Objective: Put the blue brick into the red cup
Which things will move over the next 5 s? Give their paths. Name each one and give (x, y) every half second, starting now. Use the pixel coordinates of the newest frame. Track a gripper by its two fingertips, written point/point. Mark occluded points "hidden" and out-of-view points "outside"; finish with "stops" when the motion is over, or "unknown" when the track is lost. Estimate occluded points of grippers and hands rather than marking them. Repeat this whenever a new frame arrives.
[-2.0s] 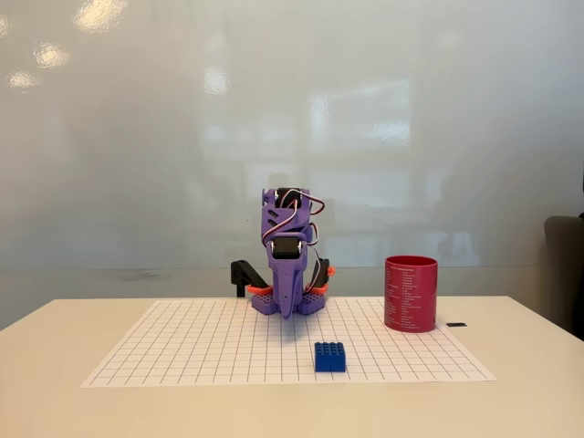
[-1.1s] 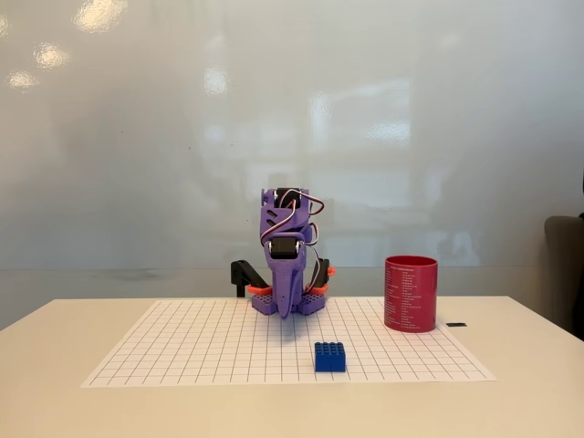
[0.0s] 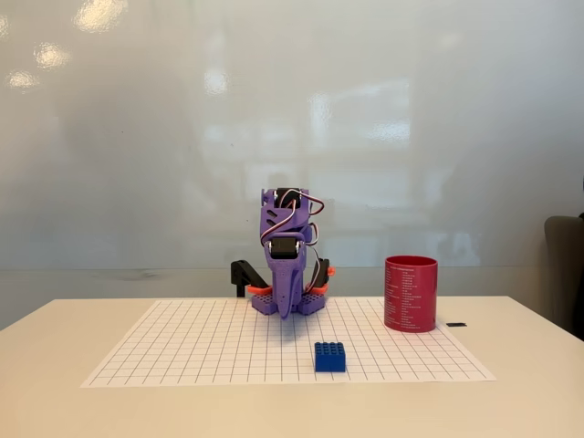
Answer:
gripper: (286, 321)/(286, 321) (286, 321)/(286, 321) (286, 321)/(286, 321) (282, 319)/(282, 319) (287, 271)/(287, 271) (319, 297)/(319, 297) (338, 306)/(338, 306) (338, 310)/(338, 310) (349, 327)/(349, 327) (342, 328)/(336, 342) (336, 330)/(322, 371)

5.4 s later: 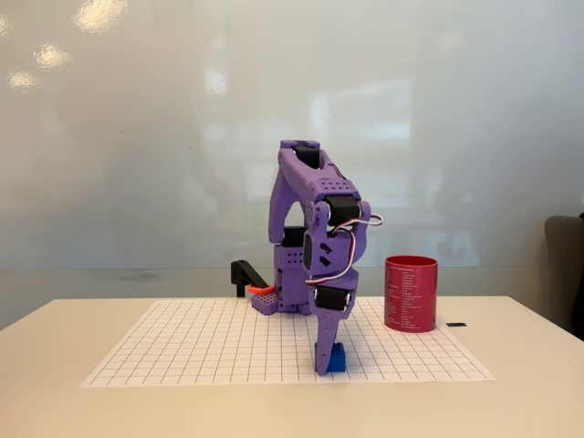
blue brick: (330, 357) (317, 286) (304, 215) (328, 178) (409, 193) (425, 222) (402, 236) hidden hidden hidden hidden
gripper: (330, 354)/(322, 380) (330, 353)/(328, 364) (285, 259)/(279, 258) (349, 149)/(351, 132) (410, 206)/(423, 198) (423, 233)/(439, 227) (400, 246)/(415, 243) (393, 256)/(409, 254) (388, 250)/(436, 247) (391, 256)/(411, 255) (402, 257)/(402, 257)

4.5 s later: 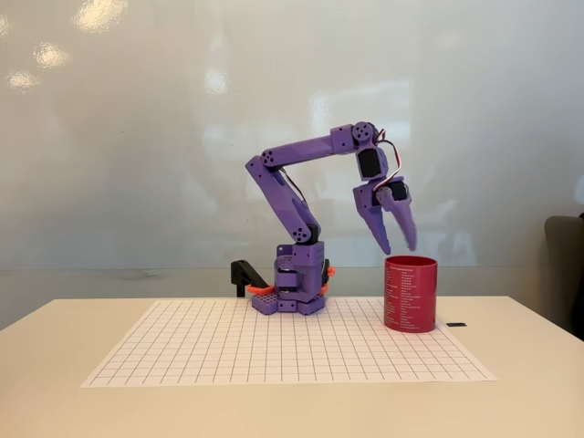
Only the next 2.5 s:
gripper: (391, 256)/(411, 255) (402, 257)/(402, 257) (315, 218)/(315, 218) (274, 199)/(274, 199) (286, 320)/(286, 320) (286, 320)/(286, 320)

